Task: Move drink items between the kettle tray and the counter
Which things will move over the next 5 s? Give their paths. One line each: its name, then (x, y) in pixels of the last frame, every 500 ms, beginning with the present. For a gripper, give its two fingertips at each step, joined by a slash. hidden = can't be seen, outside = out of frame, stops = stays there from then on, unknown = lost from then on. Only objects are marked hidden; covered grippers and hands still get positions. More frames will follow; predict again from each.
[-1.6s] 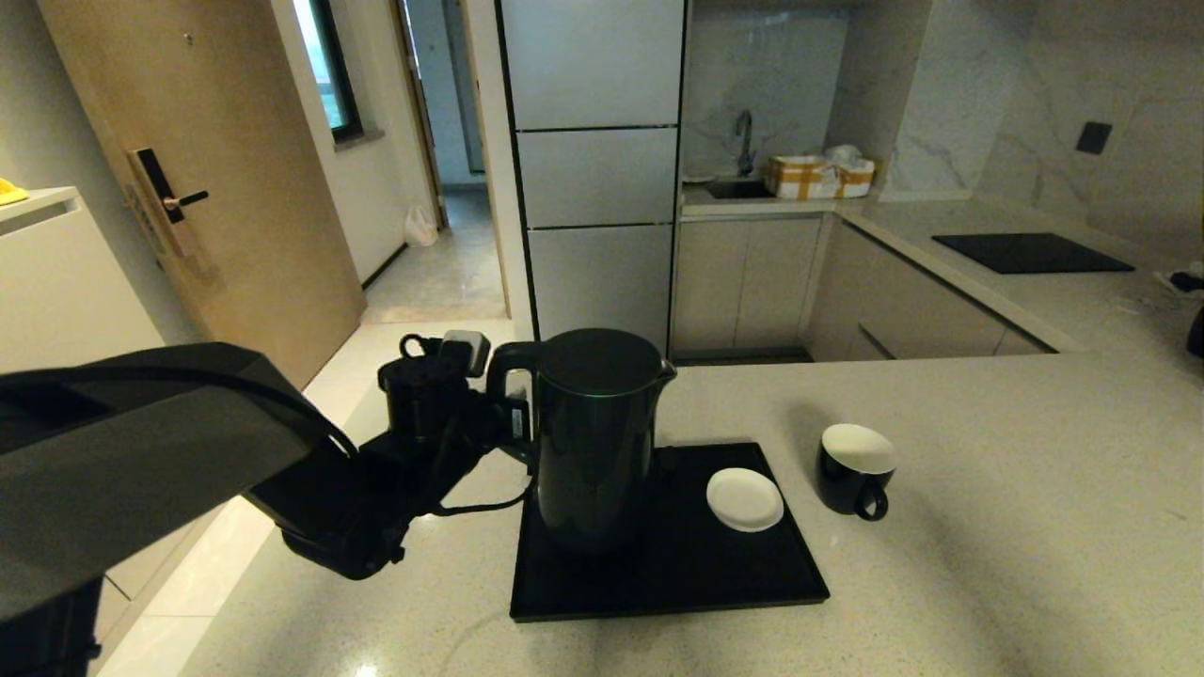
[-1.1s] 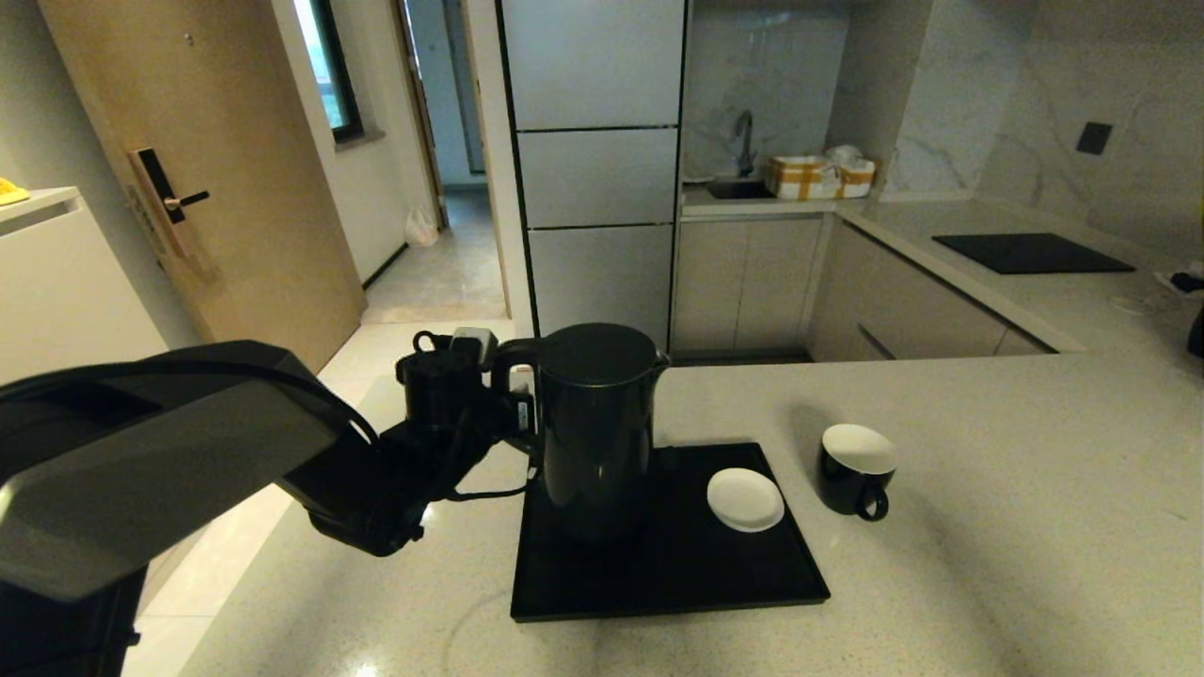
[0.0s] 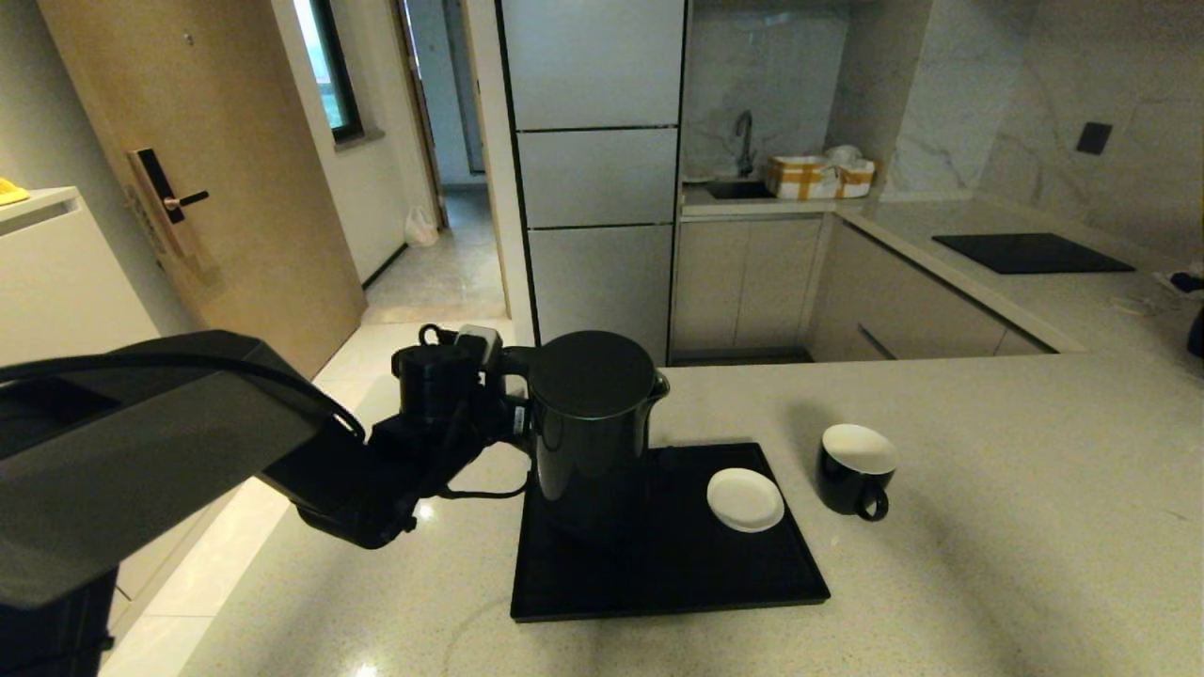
robot's left gripper: (502, 376)/(518, 379) (504, 377)/(520, 380) (510, 394)/(525, 397) (506, 403)/(521, 406) (492, 397)/(533, 406) (483, 386)/(543, 398) (465, 392)/(535, 405) (431, 387)/(484, 394) (200, 329)/(205, 329) outside outside

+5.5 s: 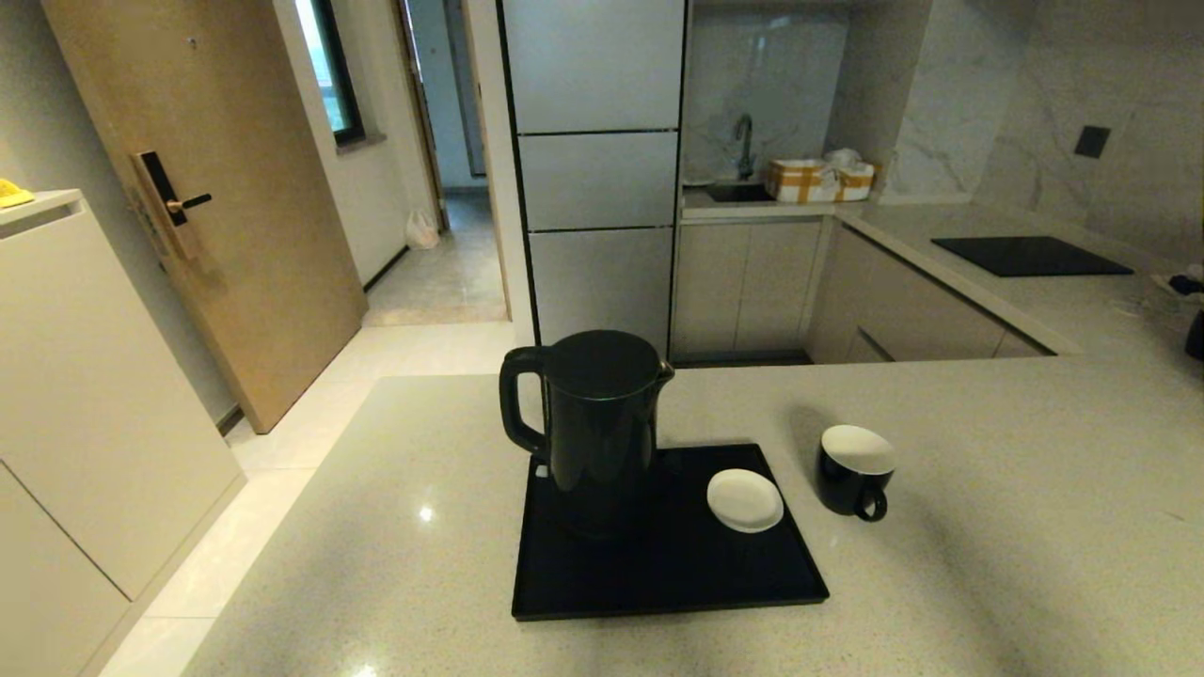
robot's right gripper: outside outside outside outside (1081, 579)/(1085, 579) (941, 554)/(985, 561) (859, 503)/(927, 509) (846, 499)/(924, 506) (844, 492)/(927, 501) (850, 489)/(935, 500) (875, 500)/(901, 503)

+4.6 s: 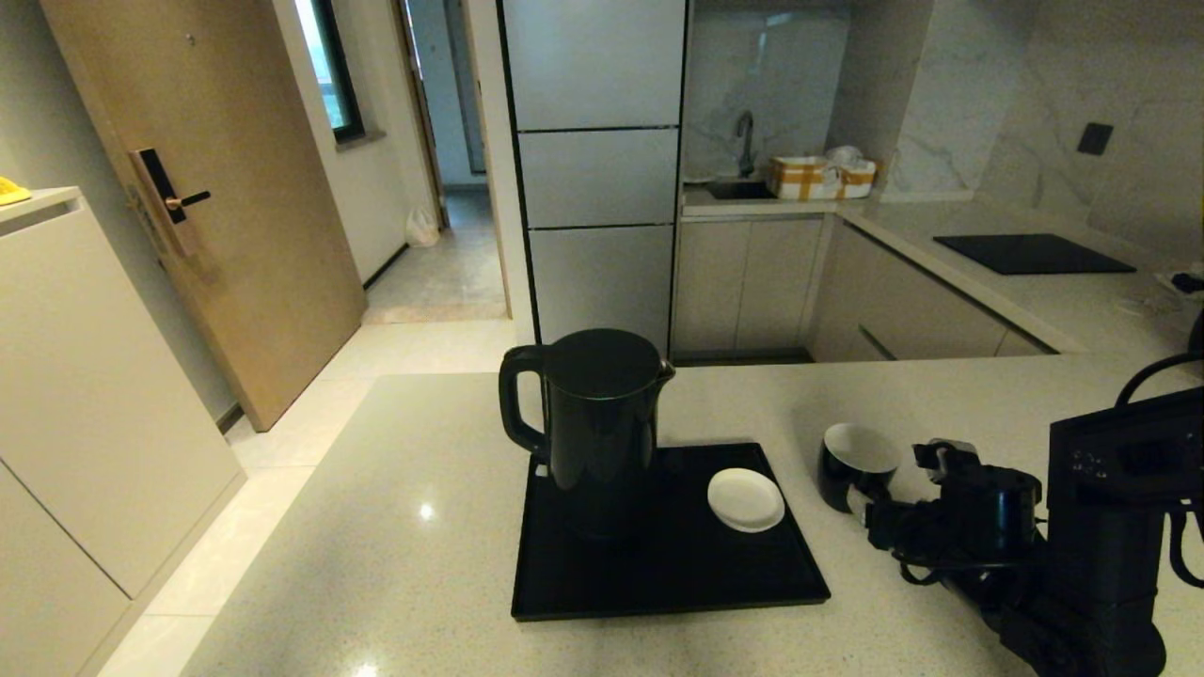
black mug with white interior: (858, 468) (850, 471) (837, 496) (834, 496) (833, 483) (801, 475) (769, 471) (747, 475) (736, 479) stops
robot's right gripper: (856, 490)/(928, 500) (883, 502)/(892, 503) (883, 504)/(889, 505) (882, 495)/(889, 496) (884, 477)/(890, 478) (857, 458)/(863, 458) (812, 457)/(817, 457) (790, 458)/(796, 458) (769, 465)/(816, 467) (762, 477)/(826, 477) (781, 485)/(852, 488)

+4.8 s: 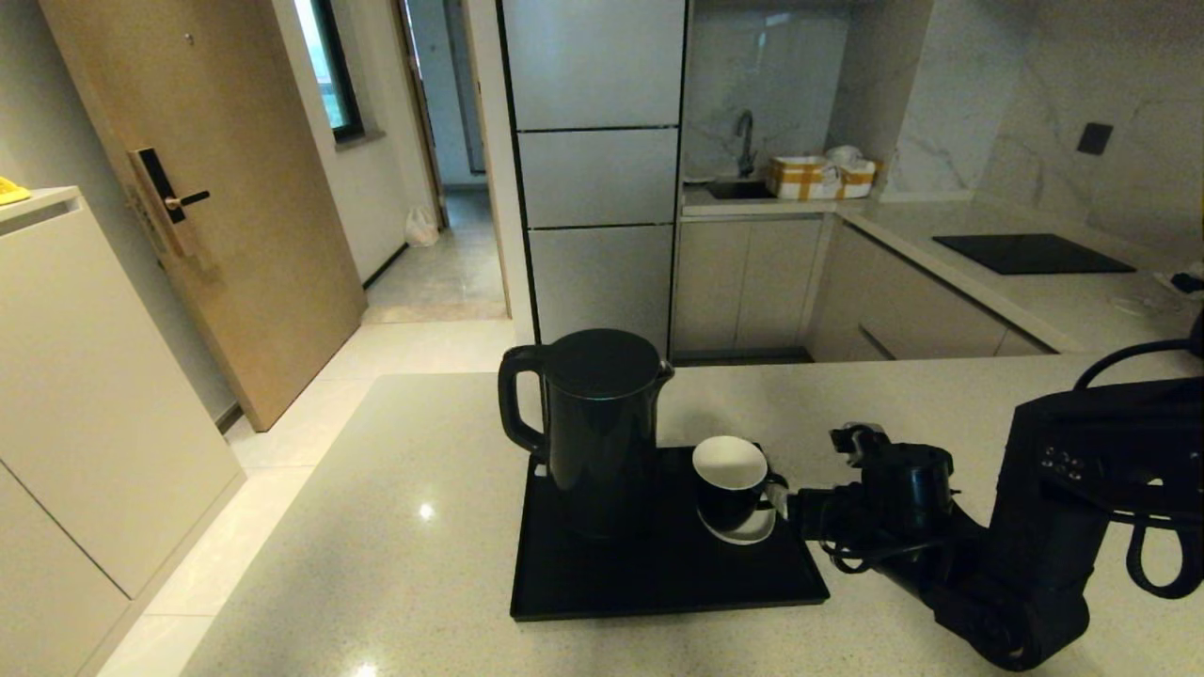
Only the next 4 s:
robot's right gripper: (769, 482)/(838, 483) (790, 495)/(861, 498) (812, 490)/(862, 490) (927, 419)/(930, 419) outside stops

